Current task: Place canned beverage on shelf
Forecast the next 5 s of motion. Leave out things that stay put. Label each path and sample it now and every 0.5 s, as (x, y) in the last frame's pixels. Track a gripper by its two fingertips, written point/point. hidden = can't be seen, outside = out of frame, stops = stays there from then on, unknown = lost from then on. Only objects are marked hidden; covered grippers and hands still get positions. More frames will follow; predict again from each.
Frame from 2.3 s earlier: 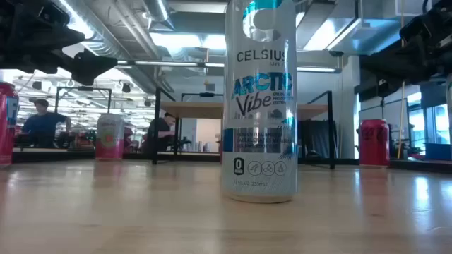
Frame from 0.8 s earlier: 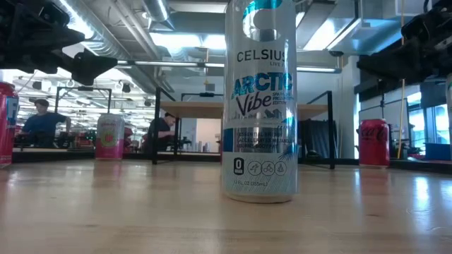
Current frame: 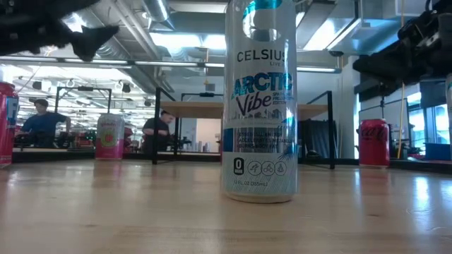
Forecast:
robot's left gripper: (119, 24)/outside (130, 30)/(125, 3) outside outside outside (239, 19)/outside (242, 83)/(258, 67) (236, 106)/(252, 97) (235, 110)/(251, 102) (235, 127)/(251, 122) (233, 117)/(247, 111)
robot's right gripper: (354, 67)/(353, 67) (351, 64)/(351, 65) (353, 41)/(353, 42) (353, 43)/(353, 44) (351, 48)/(351, 50) (350, 54)/(350, 55) (350, 60)/(349, 61) (350, 60)/(349, 61) (349, 62)/(349, 63) (349, 64)/(349, 65) (349, 66)/(349, 67)

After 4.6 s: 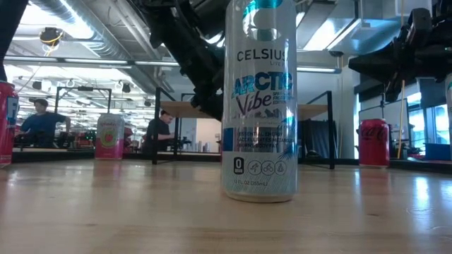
red Coca-Cola can: hidden hidden hidden (189, 47) (190, 80) stops
robot's left gripper: (235, 127)/(250, 123) (233, 101)/(245, 91) (198, 32)/(208, 18) (184, 42)/(195, 35) (187, 80)/(197, 75) (185, 83)/(196, 79) (184, 83)/(198, 77) (198, 41)/(212, 31) (196, 24)/(210, 12) (203, 17)/(214, 2) (204, 14)/outside
robot's right gripper: (349, 65)/(349, 66) (349, 67)/(349, 68) (348, 69)/(348, 70) (348, 70)/(348, 71) (348, 75)/(348, 76) (348, 76)/(348, 77) (348, 74)/(348, 75) (351, 52)/(351, 64) (355, 57)/(371, 60) (356, 99)/(377, 100) (360, 116)/(380, 117)

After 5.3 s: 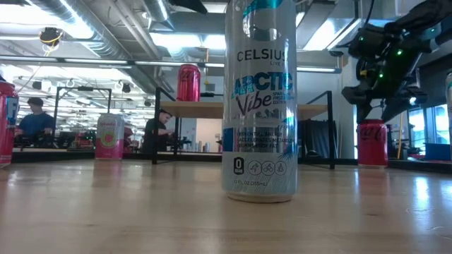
red Coca-Cola can: (372, 144) (373, 143) (373, 143) (374, 143) (366, 141) (358, 139) (329, 137) (316, 137) stops
robot's left gripper: (206, 12)/outside (206, 12)/outside (206, 12)/outside (205, 13)/outside (207, 9)/outside (207, 8)/outside (203, 18)/outside (186, 20)/outside (224, 38)/(235, 8) (280, 75)/(305, 51) (301, 88)/(329, 72)
robot's right gripper: (359, 126)/(379, 126) (358, 127)/(379, 127) (361, 125)/(376, 126) (366, 118)/(380, 121) (360, 117)/(372, 122) (353, 110)/(361, 117) (324, 106)/(327, 114) (307, 104)/(311, 116) (318, 52)/(316, 69) (348, 14)/(343, 36) (357, 14)/(349, 37)

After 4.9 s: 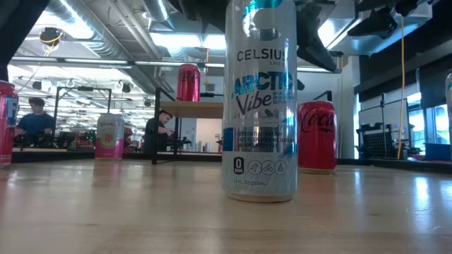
red Coca-Cola can: (316, 138) (316, 138) (318, 138) (278, 69) (239, 0) (188, 23) (182, 54) (181, 74) (181, 77) stops
robot's left gripper: (304, 87)/(332, 69) (305, 102)/(332, 88) (309, 122)/(337, 112) (297, 75)/(315, 61) outside (183, 15)/(188, 3) (187, 49)/(191, 39) (184, 66)/(189, 58) (182, 73)/(188, 67) (185, 73)/(192, 67) (183, 74)/(192, 68)
robot's right gripper: (355, 12)/(347, 35) (359, 16)/(350, 39) (364, 22)/(355, 44) (355, 30)/(353, 49) (349, 29)/(350, 47) (321, 36)/(326, 53) (308, 35)/(314, 55) stops

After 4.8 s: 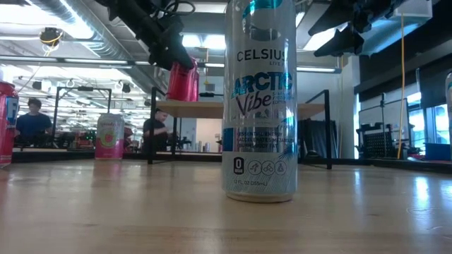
white and blue Celsius can: (260, 97) (260, 97) (260, 97) (260, 97) (260, 97) (260, 97) (260, 97) (260, 97) (259, 96) (252, 69) (244, 42)
robot's left gripper: (184, 74)/(192, 67) (184, 74)/(192, 67) (186, 47)/(195, 38) (152, 24)/(161, 5) (99, 31)/(115, 10) (148, 1)/outside outside outside outside outside outside
robot's right gripper: (308, 36)/(314, 55) (308, 36)/(314, 55) (308, 37)/(315, 57) (310, 36)/(315, 56) (310, 37)/(314, 56) (330, 6)/(316, 41) outside/(305, 40) outside/(274, 27) outside/(244, 38) (242, 22)/(240, 65) outside/(234, 5)

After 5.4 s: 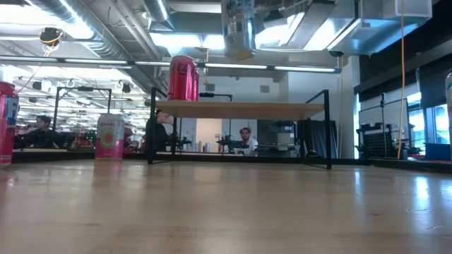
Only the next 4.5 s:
white and blue Celsius can: (238, 20) (232, 43) (226, 66) (220, 75) (217, 77) stops
robot's left gripper: outside outside (132, 7)/outside (130, 14)/outside (131, 14)/outside (135, 14)/outside (135, 14)/outside (136, 13)/outside (143, 20)/outside (147, 28)/(155, 5)
robot's right gripper: outside (228, 24)/(232, 33) (222, 47)/(226, 55) (212, 55)/(218, 62) (213, 59)/(220, 65) (212, 61)/(220, 68) (208, 58)/(219, 68) (232, 32)/(244, 44) (316, 12)/(324, 34) (400, 21)/(409, 40)

